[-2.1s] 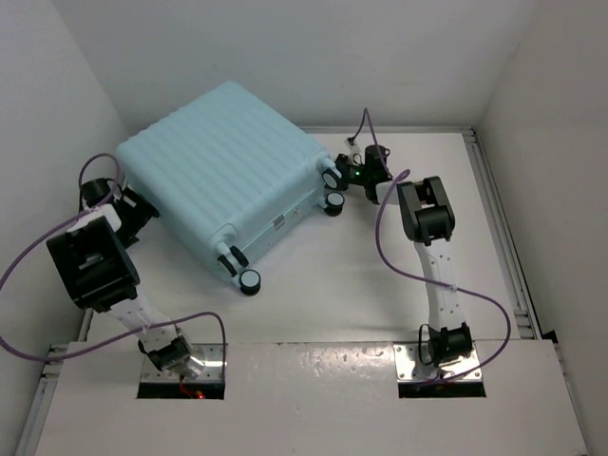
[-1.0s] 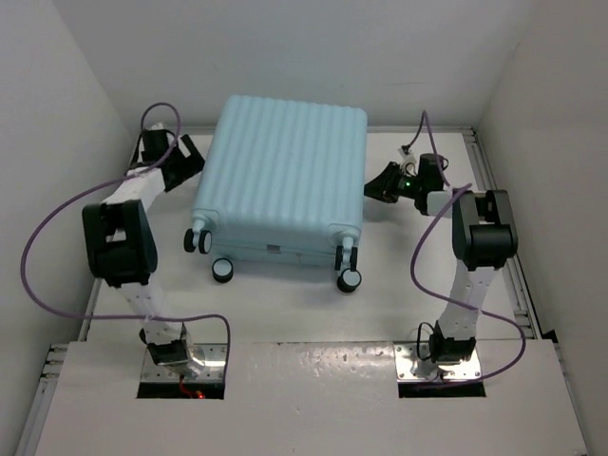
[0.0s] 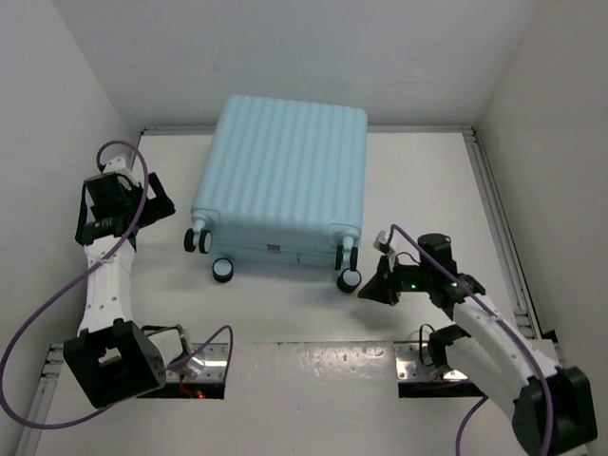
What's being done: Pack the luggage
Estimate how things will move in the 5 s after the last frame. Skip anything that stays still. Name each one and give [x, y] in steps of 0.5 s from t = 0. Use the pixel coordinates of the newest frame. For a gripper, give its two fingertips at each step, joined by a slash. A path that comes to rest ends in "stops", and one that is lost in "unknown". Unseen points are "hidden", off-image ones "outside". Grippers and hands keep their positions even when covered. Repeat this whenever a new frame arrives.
light blue suitcase: [283, 185] [283, 185] [281, 181] [281, 181] [281, 181] [280, 174] stops
robot's left gripper: [141, 215]/[172, 203] [145, 219]/[174, 205] [154, 228]/[181, 213] [155, 228]/[182, 213] [157, 231]/[183, 215] [161, 235]/[186, 218] [159, 229]/[186, 215] [142, 192]/[177, 190] [183, 210]/[216, 212] [189, 220]/[224, 223] [192, 225]/[227, 228]
robot's right gripper: [357, 294]/[357, 293] [344, 261]/[344, 261] [358, 234]/[359, 234] [371, 201]/[371, 201] [336, 259]/[336, 259] [337, 245]/[337, 246] [356, 220]/[358, 222] [364, 246]/[379, 237] [327, 282]/[335, 272] [296, 255]/[314, 246] [300, 237]/[316, 235]

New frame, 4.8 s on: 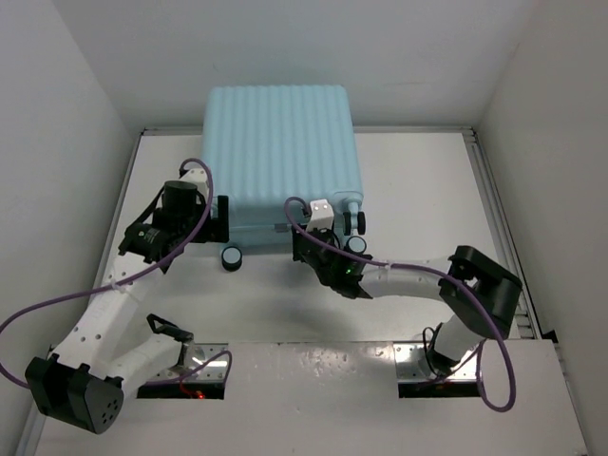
light blue suitcase: [280, 170] [280, 170] [281, 170] [284, 170] [291, 165] [291, 161] [283, 158] [275, 155] stops
robot's left gripper: [193, 225]/[227, 228] [190, 226]/[225, 227] [190, 227]/[224, 227] [196, 230]/[228, 229] [229, 230]/[249, 227] [238, 225]/[255, 217] [204, 212]/[224, 205] [188, 207]/[209, 202] stops
robot's right gripper: [295, 238]/[312, 234] [305, 231]/[308, 231] [315, 232]/[315, 231] [322, 235]/[323, 235] [343, 225]/[343, 225] [352, 222]/[352, 221] [405, 205]/[406, 205] [381, 206]/[395, 203] [341, 240]/[359, 227] [343, 224]/[365, 213] [341, 220]/[347, 215]

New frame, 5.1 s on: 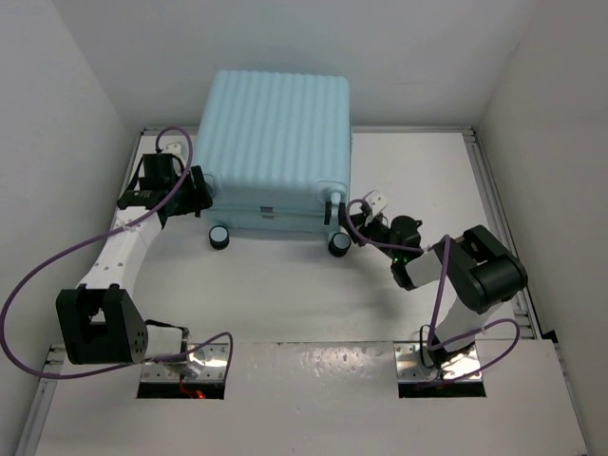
light blue suitcase: [274, 155] [274, 155] [274, 155] [274, 155] [274, 155] [272, 153] [270, 151] [270, 151] [254, 154] [231, 156] [224, 155]
robot's left gripper: [188, 206]/[210, 201] [188, 206]/[210, 201] [189, 206]/[210, 201] [189, 206]/[210, 201] [188, 206]/[209, 201] [185, 205]/[206, 200] [184, 206]/[206, 201] [174, 206]/[204, 199] [147, 176]/[183, 169] [130, 217]/[161, 201] [122, 223]/[148, 202]
robot's right gripper: [341, 220]/[345, 216] [345, 215]/[346, 215] [361, 197]/[362, 197] [355, 195]/[355, 195] [353, 190]/[353, 190] [352, 168]/[353, 168] [352, 133]/[352, 133] [359, 149]/[368, 147] [334, 172]/[338, 171] [232, 274]/[234, 265] [363, 104]/[369, 104]

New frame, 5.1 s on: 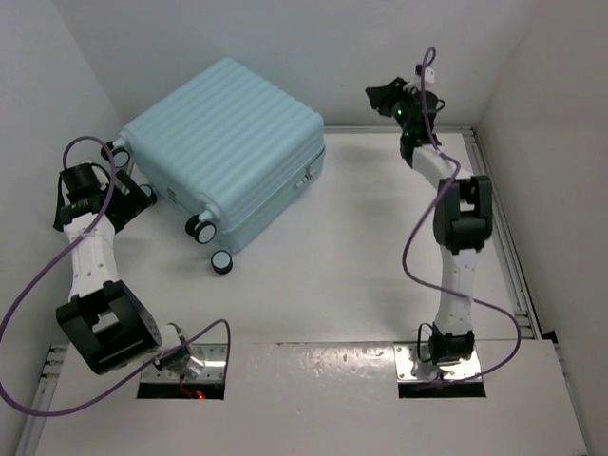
light blue suitcase: [224, 155] [221, 156] [225, 155] [253, 163] [285, 165] stops
robot's left gripper: [124, 224]/[150, 203] [154, 229]/[173, 210] [157, 214]/[178, 199] [161, 185]/[186, 177] [190, 201]/[218, 193] [154, 172]/[187, 170] [188, 184]/[221, 194] [184, 193]/[217, 202] stops
robot's right gripper: [366, 90]/[371, 92] [309, 132]/[315, 135] [308, 147]/[312, 148] [329, 187]/[332, 187] [362, 163]/[367, 165] [402, 173]/[415, 165] [357, 255]/[368, 248] [347, 218]/[363, 217] [350, 215]/[365, 214] [384, 191]/[396, 193] [360, 212]/[373, 209]

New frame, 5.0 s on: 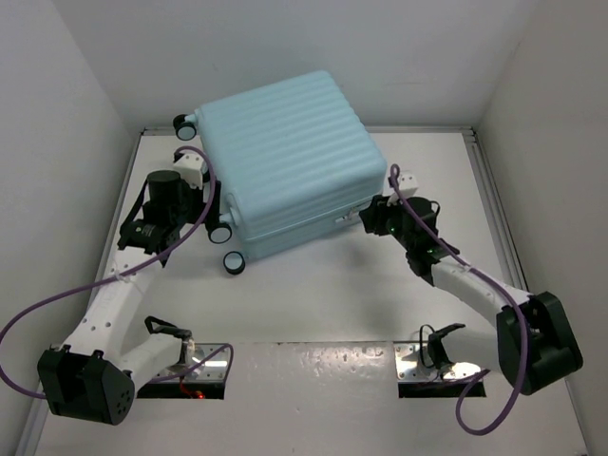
light blue suitcase: [288, 165] [288, 165] [288, 165] [288, 165] [288, 165] [288, 165] [287, 163] [286, 161] [284, 158] [282, 154] [280, 151]
robot's left gripper: [185, 198]/[218, 204] [186, 200]/[218, 206] [185, 200]/[218, 206] [183, 202]/[218, 211] [206, 215]/[231, 236] [224, 218]/[241, 233] [223, 214]/[239, 228] [210, 215]/[229, 226] [205, 212]/[224, 223] [199, 203]/[218, 214] [197, 199]/[217, 209]
robot's right gripper: [360, 212]/[373, 209] [350, 222]/[364, 219] [347, 212]/[359, 210] [352, 209]/[353, 209] [353, 210]/[354, 210] [353, 210]/[354, 209] [372, 206]/[372, 205] [385, 196]/[385, 195] [381, 181]/[381, 181] [368, 153]/[368, 153] [351, 122]/[351, 122]

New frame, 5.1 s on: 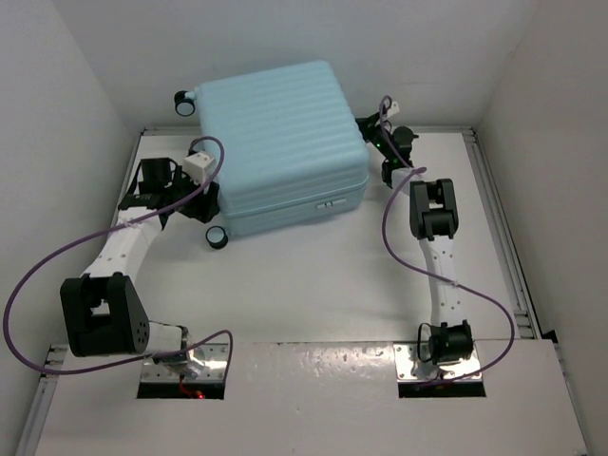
light blue suitcase: [279, 150] [277, 149] [270, 151] [209, 163] [206, 165] [206, 165] [206, 165] [206, 165] [208, 167] stops
robot's left gripper: [197, 199]/[216, 209] [175, 181]/[207, 190] [119, 150]/[159, 146] [124, 171]/[160, 163] [127, 174]/[162, 165] [127, 179]/[162, 170] [128, 179]/[163, 171] [130, 179]/[165, 171] [120, 182]/[155, 171] [84, 200]/[118, 180] [98, 243]/[126, 219]
robot's right gripper: [350, 121]/[350, 121] [366, 150]/[381, 148] [346, 153]/[357, 149] [265, 218]/[272, 211] [302, 182]/[313, 190] [287, 198]/[294, 205] [286, 180]/[291, 188] [284, 181]/[287, 186] [301, 190]/[302, 193] [365, 198]/[367, 203] [341, 116]/[346, 118]

